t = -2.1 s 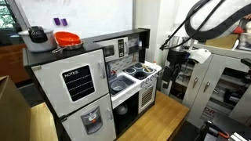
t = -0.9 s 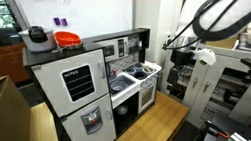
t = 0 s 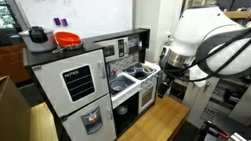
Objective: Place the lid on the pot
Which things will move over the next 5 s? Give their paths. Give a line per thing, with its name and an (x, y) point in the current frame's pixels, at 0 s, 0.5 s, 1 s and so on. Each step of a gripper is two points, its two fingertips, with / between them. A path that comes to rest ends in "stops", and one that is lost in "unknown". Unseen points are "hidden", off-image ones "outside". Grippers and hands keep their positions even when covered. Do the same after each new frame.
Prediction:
gripper: (167, 85)/(160, 96) (167, 85)/(160, 96) (162, 73)/(153, 80) (155, 63)/(146, 69) (152, 62)/(142, 67) (153, 65)/(143, 68) (148, 68)/(138, 70) (146, 66)/(138, 69) (146, 68)/(139, 71) stops

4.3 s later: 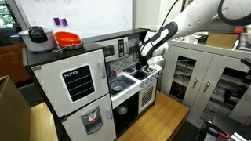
black pot lid: (140, 75) (140, 75) (140, 75) (140, 75) (140, 75) (140, 75) (140, 74) (138, 77) (133, 81) (126, 83) (123, 81)
gripper: (146, 69)/(139, 72) (146, 69)/(138, 72) (145, 70)/(138, 73) (144, 70)/(137, 74) (145, 72)/(140, 74) (143, 73)/(140, 74) (143, 69)/(140, 70) (139, 74)/(137, 76) (135, 79)/(133, 81) (128, 81)/(127, 83) (125, 80)/(124, 82)

